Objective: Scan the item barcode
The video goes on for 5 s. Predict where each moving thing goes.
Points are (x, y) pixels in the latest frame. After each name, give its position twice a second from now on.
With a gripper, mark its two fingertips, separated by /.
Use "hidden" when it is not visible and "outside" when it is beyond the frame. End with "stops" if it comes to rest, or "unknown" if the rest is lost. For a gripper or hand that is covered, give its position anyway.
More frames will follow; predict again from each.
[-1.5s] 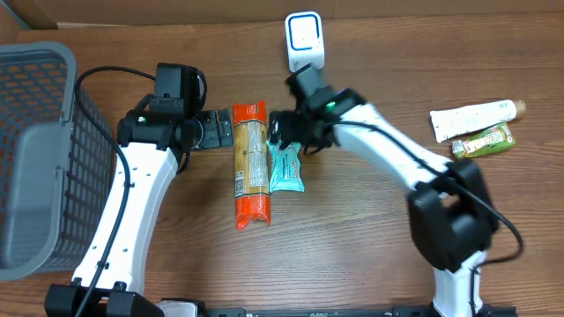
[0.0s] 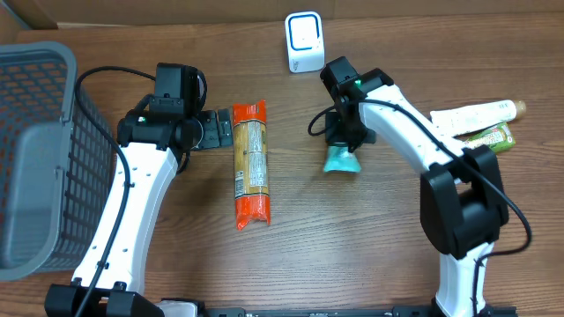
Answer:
teal packet: (342, 151) (334, 165) (326, 178) (321, 189) (320, 189) (322, 188) (324, 181) (327, 175) (323, 173) (318, 172) (322, 176)
right gripper: (351, 148)/(335, 144) (330, 170)/(325, 159) (310, 191)/(316, 174) (296, 197)/(308, 181) (284, 185)/(301, 176) (298, 184)/(312, 176) (310, 168)/(314, 162) (321, 152)/(317, 148) (311, 163)/(314, 155) (296, 180)/(310, 167) (307, 183)/(320, 172)

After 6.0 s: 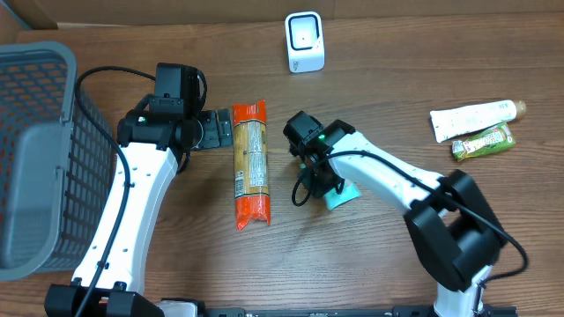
teal packet: (330, 183) (321, 186) (311, 189) (305, 186) (303, 177) (301, 168) (299, 162) stops
right gripper: (328, 191)/(339, 182) (319, 209)/(331, 199) (310, 227)/(324, 215) (309, 228)/(319, 216) (318, 204)/(318, 192) (328, 180)/(317, 169) (328, 171)/(315, 160) (323, 172)/(313, 161) (322, 175)/(312, 163) (317, 180)/(304, 165) (330, 171)/(315, 157)

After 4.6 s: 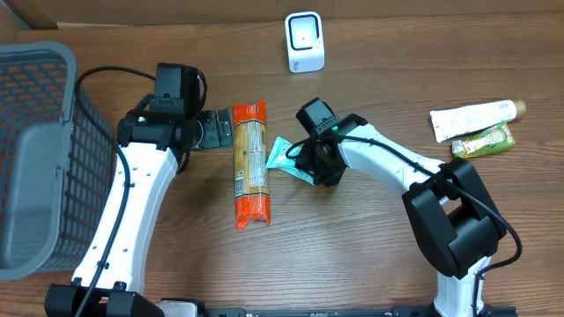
teal packet: (293, 160) (297, 161) (301, 162) (301, 162) (301, 162) (303, 158) (315, 150) (333, 143) (334, 142) (337, 140) (338, 147)
right gripper: (316, 180)/(302, 166) (333, 168)/(318, 155) (350, 156)/(333, 145) (334, 155)/(322, 146) (321, 158)/(311, 149) (319, 160)/(310, 150) (333, 153)/(323, 144) (351, 142)/(338, 133) (333, 148)/(323, 133) (334, 152)/(325, 139) (336, 154)/(327, 142)

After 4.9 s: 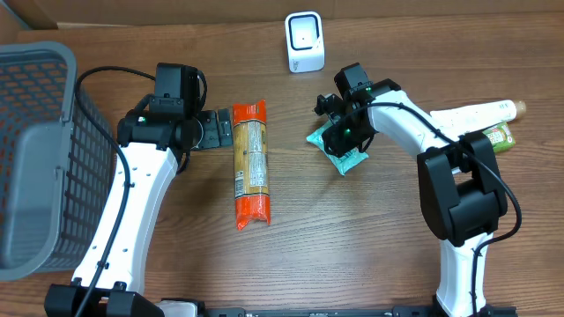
teal packet: (337, 146) (339, 148) (341, 149) (360, 138) (360, 128) (361, 129) (366, 133) (376, 139) (384, 136) (394, 130) (393, 130)
right gripper: (336, 155)/(326, 143) (337, 150)/(329, 140) (339, 145)/(332, 138) (359, 135)/(347, 130) (347, 142)/(354, 121) (329, 156)/(343, 129) (343, 153)/(348, 132) (389, 133)/(371, 126) (400, 127)/(389, 117) (406, 124)/(395, 116) (407, 127)/(398, 120)

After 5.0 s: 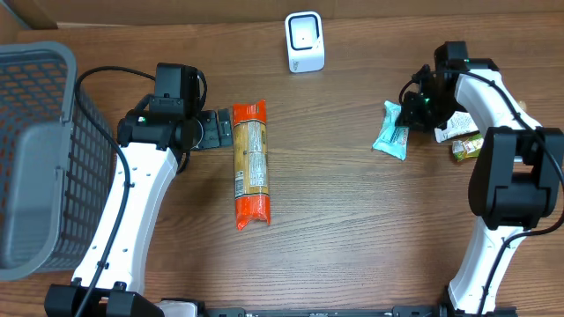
teal packet: (393, 130) (394, 126) (374, 135) (365, 153) (361, 161) (360, 162) (359, 162) (354, 165) (361, 165) (366, 163) (367, 163)
right gripper: (407, 127)/(398, 121) (404, 119)/(388, 115) (351, 154)/(367, 123) (330, 171)/(343, 146) (315, 161)/(328, 148) (343, 154)/(341, 147) (375, 147)/(357, 143) (375, 137)/(357, 130) (363, 169)/(346, 164) (369, 154)/(353, 149) (383, 143)/(369, 136)

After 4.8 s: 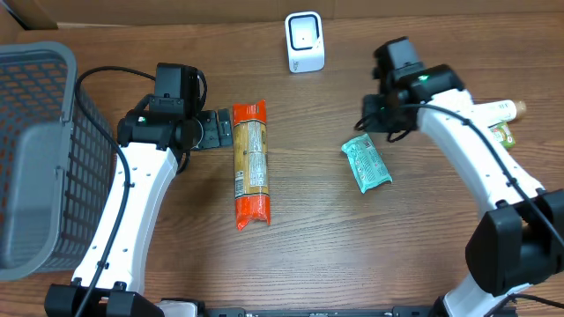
teal packet: (367, 163) (367, 163) (367, 163) (368, 148) (369, 143) (369, 143) (361, 145) (351, 149) (336, 92) (317, 19) (315, 9)
right gripper: (375, 130)/(362, 124) (395, 163)/(378, 153) (364, 182)/(345, 173) (394, 163)/(381, 151) (390, 137)/(381, 126) (388, 140)/(379, 130) (380, 143)/(373, 135) (371, 143)/(365, 138) (360, 91)/(355, 83) (323, 28)/(317, 23) (320, 15)/(313, 10)

